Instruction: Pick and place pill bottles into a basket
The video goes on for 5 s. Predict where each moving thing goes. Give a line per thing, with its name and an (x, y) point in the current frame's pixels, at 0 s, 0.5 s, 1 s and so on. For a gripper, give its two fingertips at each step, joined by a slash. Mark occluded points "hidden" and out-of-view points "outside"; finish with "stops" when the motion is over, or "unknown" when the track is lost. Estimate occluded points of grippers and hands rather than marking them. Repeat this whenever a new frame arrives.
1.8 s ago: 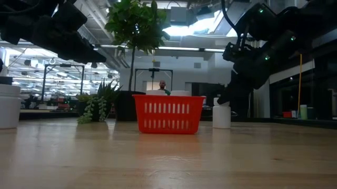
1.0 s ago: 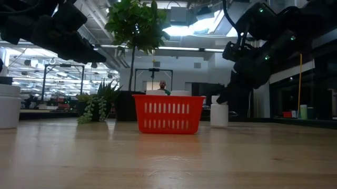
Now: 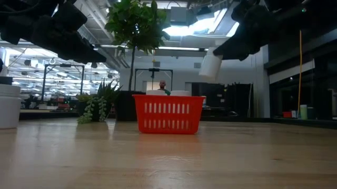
white pill bottle: (211, 65) (204, 58) (196, 51) (190, 63) (184, 80) (182, 89) (182, 91) (183, 94) (183, 101) (184, 108) (182, 110)
robot's right gripper: (213, 54)/(212, 57) (219, 35)/(214, 42) (204, 31)/(199, 38) (184, 53)/(180, 57) (183, 65)/(179, 68) (181, 74)/(178, 76) (184, 80)/(180, 81) (183, 79)/(179, 80) (183, 88)/(179, 88) stops

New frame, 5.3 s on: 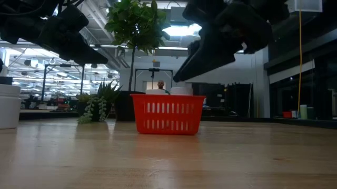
robot's left gripper: (108, 61)/(107, 61) (108, 61)/(107, 61) (109, 62)/(106, 59) (110, 60)/(104, 54) (84, 53)/(76, 43) (26, 73)/(14, 61) (4, 91)/outside (13, 96)/outside (24, 94)/(12, 93) (16, 95)/(5, 94) (15, 95)/(6, 94)
robot's right gripper: (179, 79)/(174, 80) (185, 48)/(181, 50) (208, 51)/(208, 51) (209, 56)/(209, 56) (209, 59)/(209, 60) stops

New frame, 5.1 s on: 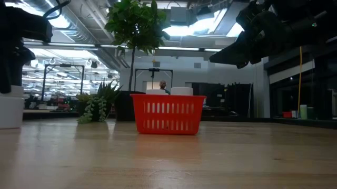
white pill bottle: (8, 107) (13, 100) (65, 74) (111, 54) (138, 52) (151, 64) (153, 68) (152, 83) (153, 94) (155, 110) (155, 110)
robot's left gripper: (16, 95)/(6, 94) (23, 88)/(12, 85) (74, 49)/(65, 42) (111, 55)/(103, 48) (140, 41)/(133, 34) (153, 54)/(147, 48) (155, 58)/(150, 54) (155, 71)/(149, 68) (155, 82)/(149, 80) (156, 85)/(149, 83) (151, 62)/(143, 56)

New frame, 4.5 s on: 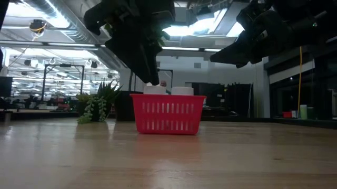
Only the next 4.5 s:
robot's left gripper: (156, 85)/(149, 83) (151, 62)/(143, 56) (139, 11)/(135, 8) (116, 21)/(116, 21) (94, 36)/(94, 36) (86, 41)/(86, 41) stops
robot's right gripper: (210, 59)/(210, 59) (210, 59)/(210, 59) (210, 59)/(210, 59) (210, 59)/(210, 59) (208, 53)/(208, 53) (225, 36)/(225, 36) (241, 34)/(241, 34) (252, 34)/(251, 34) (255, 35)/(254, 35) (260, 42)/(259, 42)

